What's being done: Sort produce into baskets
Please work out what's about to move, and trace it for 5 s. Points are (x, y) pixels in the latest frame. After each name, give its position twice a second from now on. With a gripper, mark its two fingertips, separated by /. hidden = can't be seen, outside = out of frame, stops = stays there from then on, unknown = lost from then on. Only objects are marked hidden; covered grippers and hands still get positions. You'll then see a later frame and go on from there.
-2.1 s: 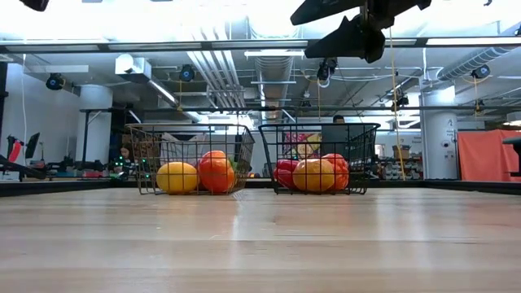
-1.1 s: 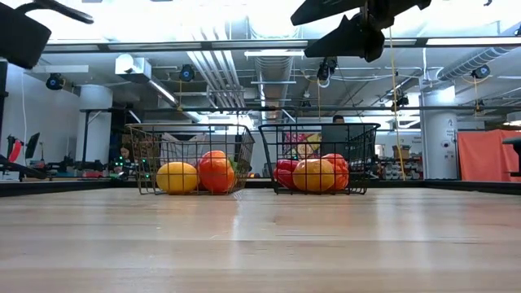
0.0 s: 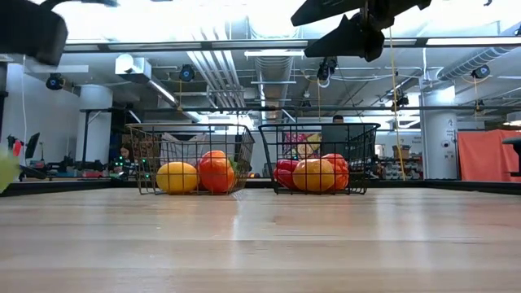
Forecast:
light green elongated vegetable: (2, 173) (88, 45) hidden hidden hidden hidden hidden (263, 20) (304, 44) (312, 96) (308, 124)
robot's left gripper: outside (133, 62)/(126, 56) outside outside outside outside outside outside (184, 12)/outside (185, 27)/outside (184, 27)/outside
robot's right gripper: (292, 24)/(304, 53) (295, 16)/(304, 49) outside/(324, 19) outside outside outside outside (246, 25)/(258, 38) (294, 61)/(305, 69) (309, 108)/(322, 112) (315, 135)/(318, 130)

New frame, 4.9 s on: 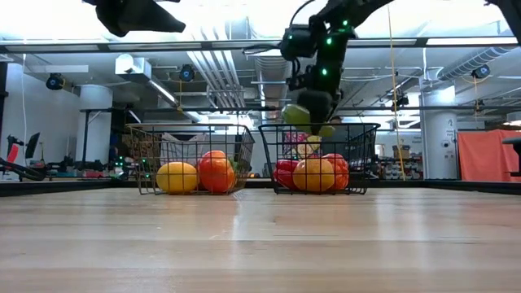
light green elongated vegetable: (308, 121) (308, 137) (307, 141) hidden hidden hidden hidden hidden hidden hidden hidden
robot's left gripper: (184, 27)/outside (184, 28)/(180, 1) (184, 29)/(181, 5) (183, 30)/(181, 6) (182, 32)/(181, 5) (157, 48)/(150, 10) (38, 89)/outside outside outside outside outside
robot's right gripper: (314, 132)/(318, 129) (320, 148)/(320, 142) (316, 149)/(316, 142) (316, 151)/(315, 141) (317, 146)/(319, 136) (308, 107)/(315, 101) (302, 76)/(310, 76) (300, 47)/(309, 52) stops

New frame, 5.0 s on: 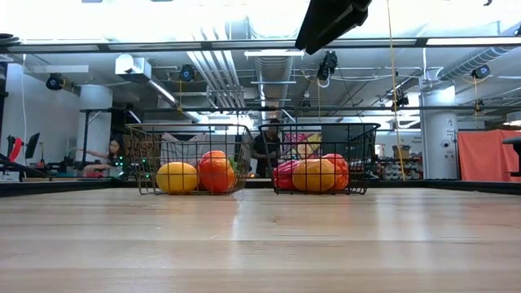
white garlic bulb: hidden hidden (77, 14) hidden hidden hidden hidden hidden (250, 10) (325, 78) (378, 107)
robot's left gripper: outside outside outside outside outside outside outside outside outside outside (89, 67)/(63, 29)
robot's right gripper: (299, 48)/(309, 53) (304, 42)/(311, 48) (282, 50)/(289, 60) (273, 36)/(280, 54) outside/(234, 9) outside outside outside (246, 39)/(249, 41) (325, 96)/(326, 98) (412, 131)/(412, 132)

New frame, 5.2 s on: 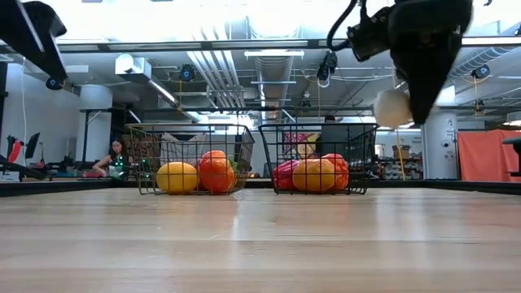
white garlic bulb: (394, 108) (338, 81) (330, 99) (340, 152) (346, 180) stops
robot's left gripper: (62, 78)/(37, 59) (7, 94)/outside (6, 98)/outside (13, 97)/outside (36, 91)/outside (70, 76)/(37, 56) (109, 46)/(80, 22) (119, 38)/(90, 18) (128, 43)/(106, 29) (127, 56)/(105, 45) (128, 56)/(107, 45)
robot's right gripper: (420, 125)/(420, 125) (343, 84)/(344, 84) (345, 107)/(346, 107) (340, 106)/(346, 107) (372, 85)/(375, 94) (468, 32)/(460, 53) outside outside outside outside outside

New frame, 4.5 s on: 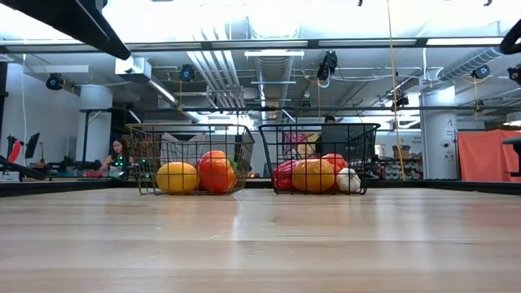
red tomato with green stem: hidden hidden hidden hidden hidden (374, 96) (268, 77) (224, 51) (229, 54) stops
robot's left gripper: (127, 56)/(105, 45) (128, 56)/(107, 45) (128, 56)/(107, 45) (129, 56)/(108, 46) (131, 54)/(112, 44) (142, 63)/(125, 51) (168, 38)/(146, 12) (189, 46)/(187, 48) (210, 50)/(217, 57) (219, 46)/(226, 52) (220, 46)/(228, 50)
robot's right gripper: outside outside outside outside (505, 129)/outside (347, 72)/(368, 105) (236, 57)/(263, 95) (202, 26)/(231, 68) (205, 31)/(233, 71) stops

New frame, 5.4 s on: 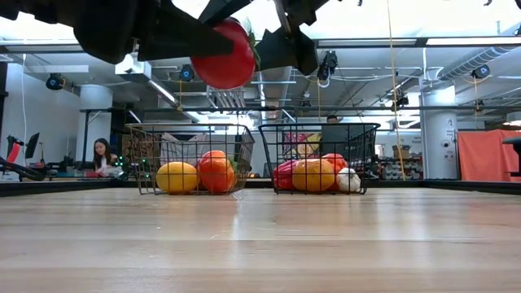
red tomato with green stem: (223, 53) (224, 55) (218, 46) (190, 0) hidden hidden hidden hidden (178, 140) (179, 151) (177, 172)
robot's left gripper: (221, 40)/(231, 46) (223, 44)/(231, 50) (218, 43)/(222, 31) outside outside outside (226, 75)/(238, 64) (181, 112)/(187, 117) (187, 134)/(182, 142) (186, 141)/(183, 147) (186, 139)/(184, 146)
robot's right gripper: (202, 31)/(230, 72) (199, 25)/(230, 73) outside/(235, 36) outside outside outside outside outside outside outside outside

